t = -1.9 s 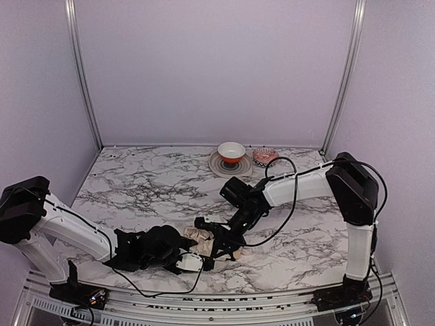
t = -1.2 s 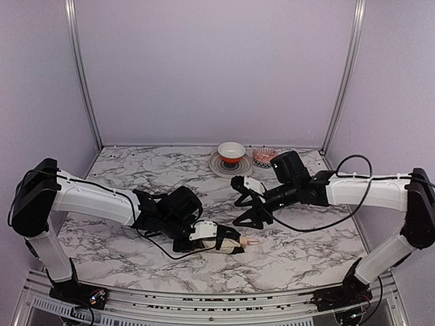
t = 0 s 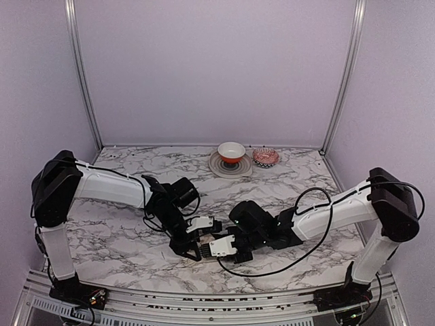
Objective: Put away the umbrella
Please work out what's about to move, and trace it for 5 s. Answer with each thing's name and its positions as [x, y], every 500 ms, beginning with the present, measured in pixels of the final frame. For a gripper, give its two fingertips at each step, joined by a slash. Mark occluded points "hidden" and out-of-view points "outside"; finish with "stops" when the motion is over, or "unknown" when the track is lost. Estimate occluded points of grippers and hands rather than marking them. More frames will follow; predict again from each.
beige and black folding umbrella: [216, 244] [215, 246] [214, 247] [214, 248] [216, 248] [204, 230] [201, 192] [204, 165] [206, 159] [208, 157] [209, 156]
robot's left gripper: [198, 250]/[198, 261] [178, 231]/[180, 259] [189, 235]/[188, 267] [199, 241]/[196, 261] [200, 247]/[199, 256] [189, 233]/[191, 241] [179, 198]/[184, 205] [178, 171]/[184, 179] [181, 166]/[186, 174] [185, 162]/[190, 171] [186, 159]/[191, 168]
robot's right gripper: [220, 256]/[218, 247] [217, 253]/[216, 245] [213, 253]/[212, 247] [215, 255]/[214, 251] [223, 250]/[222, 242] [234, 218]/[236, 201] [231, 216]/[235, 199] [209, 223]/[212, 206] [197, 216]/[202, 197] [206, 206]/[208, 188] [201, 213]/[199, 205]

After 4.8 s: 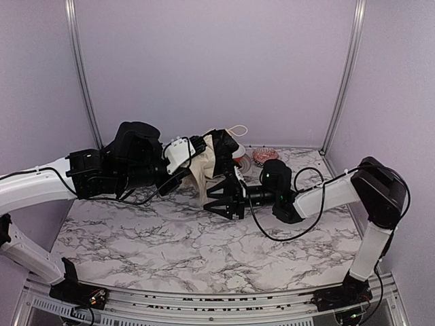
beige and black folding umbrella: [209, 156] [208, 155] [207, 155] [218, 176] [229, 214] [229, 248] [221, 264] [217, 266] [216, 255] [217, 250] [214, 241]
robot's left gripper: [186, 161]/[191, 170] [186, 159]/[191, 168] [182, 159]/[187, 168] [193, 184]/[196, 194] [209, 220]/[209, 231] [208, 254]/[206, 264] [207, 266]/[205, 273] [203, 270]/[202, 275] [200, 254]/[200, 260] [195, 245]/[196, 252] [201, 256]/[200, 265]
robot's right gripper: [204, 207]/[204, 195] [200, 213]/[199, 210] [210, 204]/[211, 204] [217, 174]/[217, 174] [217, 171]/[217, 171] [210, 223]/[210, 223] [210, 246]/[210, 246] [206, 263]/[206, 262] [195, 274]/[195, 272] [221, 235]/[222, 226] [230, 196]/[237, 189]

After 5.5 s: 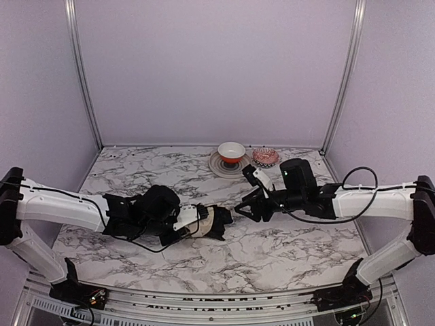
beige and black folding umbrella: [206, 223] [204, 167] [205, 159] [206, 153] [207, 153] [211, 183] [222, 208] [227, 234] [219, 262] [215, 272] [213, 270]
robot's left gripper: [185, 222]/[188, 230] [177, 171]/[183, 180] [178, 162]/[182, 173] [179, 156]/[184, 166] [180, 156]/[184, 167] [184, 185]/[186, 195] [200, 208]/[201, 219] [211, 237]/[210, 244] [206, 264]/[203, 269] [199, 269]/[198, 273] [197, 268]/[196, 272]
robot's right gripper: [236, 209]/[243, 201] [221, 220]/[223, 201] [199, 212]/[199, 192] [199, 217]/[195, 203] [194, 218]/[194, 218] [211, 198]/[211, 198] [196, 161]/[196, 161] [207, 203]/[207, 203] [203, 243]/[203, 243] [200, 262]/[200, 262] [198, 261]/[197, 257]

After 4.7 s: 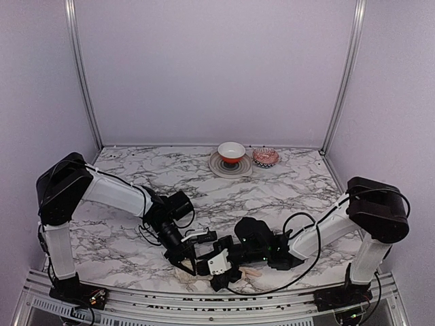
beige and black folding umbrella: [213, 270] [213, 270] [213, 268] [214, 246] [202, 205] [192, 177] [193, 181] [194, 204] [199, 216] [205, 223] [211, 229]
robot's left gripper: [197, 268]/[196, 272] [197, 268]/[196, 272] [197, 264]/[196, 269] [199, 247]/[199, 252] [186, 220]/[190, 225] [174, 185]/[181, 189] [178, 186]/[184, 192] [168, 201]/[173, 209] [192, 222]/[193, 240] [181, 224]/[185, 255] [163, 199]/[179, 225]
robot's right gripper: [198, 261]/[198, 260] [198, 261]/[197, 254] [196, 263]/[195, 256] [208, 264]/[207, 258] [215, 224]/[219, 212] [188, 195]/[193, 190] [192, 189]/[194, 188] [239, 195]/[243, 192] [246, 184]/[253, 178] [200, 214]/[205, 196] [198, 238]/[198, 221]

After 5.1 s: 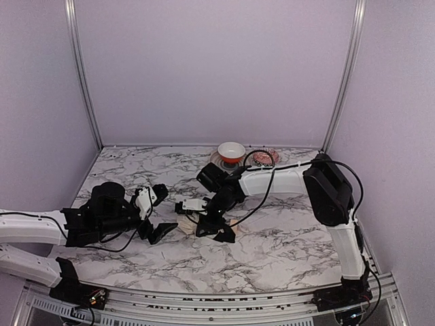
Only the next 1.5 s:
beige and black folding umbrella: [211, 229] [256, 198] [277, 201] [279, 216]
robot's left gripper: [161, 199]/[177, 225] [158, 198]/[175, 223] [146, 188]/[170, 204] [145, 187]/[169, 201]
robot's right gripper: [199, 236]/[199, 223] [232, 196]/[240, 189] [267, 198]/[278, 198] [263, 189]/[287, 189]

